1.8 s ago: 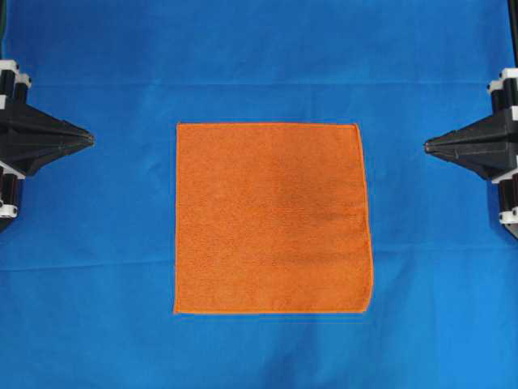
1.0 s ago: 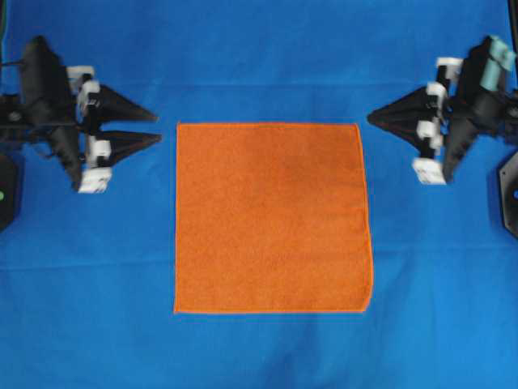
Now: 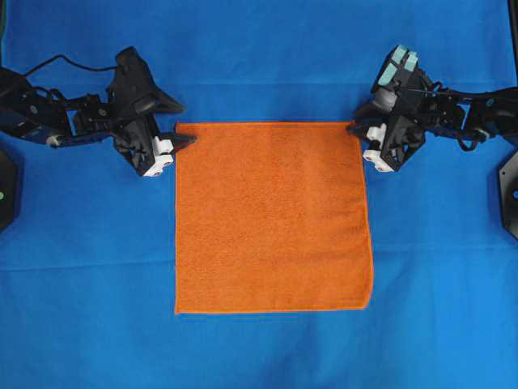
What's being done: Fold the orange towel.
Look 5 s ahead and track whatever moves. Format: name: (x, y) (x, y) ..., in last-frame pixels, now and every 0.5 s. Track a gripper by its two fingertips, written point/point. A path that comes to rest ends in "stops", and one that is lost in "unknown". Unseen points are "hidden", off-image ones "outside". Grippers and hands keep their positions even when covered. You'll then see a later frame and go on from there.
orange towel: (272, 218) (273, 219) (274, 221) (274, 222) (274, 245) (274, 256) stops
robot's left gripper: (182, 111)/(195, 142) (189, 131)/(190, 134) (193, 117)/(194, 121) (186, 149)/(187, 153) (186, 234)/(186, 238) (188, 295)/(188, 299) (192, 285)/(191, 295) (194, 257)/(189, 298) (194, 198)/(195, 237) (188, 195)/(191, 231) (188, 204)/(190, 231)
robot's right gripper: (347, 139)/(360, 109) (349, 134)/(354, 122) (355, 122)/(361, 109) (358, 137)/(363, 124) (364, 225)/(365, 211) (365, 285)/(364, 269) (365, 287)/(365, 272) (359, 297)/(359, 250) (350, 225)/(360, 181) (349, 228)/(360, 187) (353, 229)/(359, 202)

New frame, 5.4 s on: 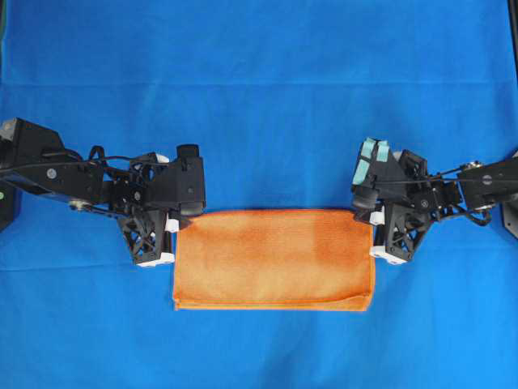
orange towel: (274, 259) (276, 242) (278, 210) (292, 184) (296, 178) (312, 178) (332, 182) (304, 189) (293, 191) (287, 188) (281, 189)
robot's left gripper: (188, 220)/(188, 224) (183, 213)/(183, 217) (179, 209)/(179, 213) (228, 232)/(228, 236) (303, 259)/(301, 264) (335, 265)/(334, 270) (359, 272)/(358, 276) (273, 265)/(273, 269) (270, 264)/(269, 269) (274, 235)/(264, 290) (230, 210)/(218, 266)
robot's right gripper: (356, 227)/(359, 213) (365, 212)/(368, 196) (372, 211)/(374, 194) (351, 122)/(357, 107) (287, 74)/(293, 58) (304, 76)/(311, 59) (334, 81)/(340, 66) (279, 97)/(283, 82) (270, 107)/(275, 87) (266, 122)/(276, 74) (293, 127)/(303, 73)

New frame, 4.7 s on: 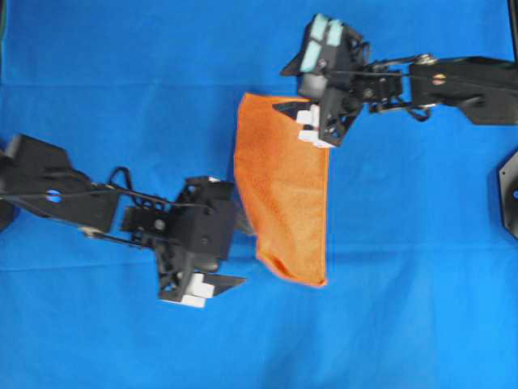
orange towel: (284, 187) (279, 190) (279, 190) (279, 190) (279, 190) (279, 190) (279, 187) (279, 184) (281, 178) (282, 172) (282, 171)
robot's left gripper: (257, 232)/(246, 284) (207, 168)/(200, 226) (158, 137)/(155, 194) (162, 135)/(159, 192) (220, 86)/(229, 135) (243, 68)/(258, 108) (242, 76)/(252, 101) (248, 95)/(249, 99) (246, 69)/(247, 74) (243, 60)/(244, 65) (242, 110)/(242, 115)
robot's right gripper: (271, 117)/(282, 67) (321, 149)/(329, 93) (365, 190)/(364, 132) (364, 182)/(365, 125) (329, 118)/(345, 73) (321, 121)/(339, 83) (317, 119)/(328, 95) (319, 114)/(324, 101) (319, 88)/(326, 74) (319, 76)/(325, 63) (325, 120)/(330, 104)

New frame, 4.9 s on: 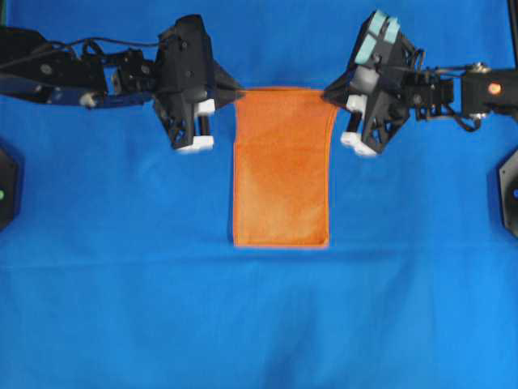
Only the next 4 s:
orange towel: (282, 167) (282, 187) (282, 200) stops
robot's left gripper: (243, 91)/(243, 96) (235, 176)/(235, 182) (237, 218)/(237, 223) (241, 213)/(238, 236) (225, 195)/(218, 236) (156, 163)/(149, 210) (87, 133)/(84, 180) (70, 130)/(69, 174) (70, 130)/(69, 174)
robot's right gripper: (323, 104)/(329, 88) (327, 181)/(330, 164) (323, 218)/(325, 202) (318, 239)/(324, 196) (322, 233)/(328, 185) (376, 190)/(383, 134) (434, 168)/(442, 114) (440, 162)/(448, 113) (440, 163)/(448, 113)

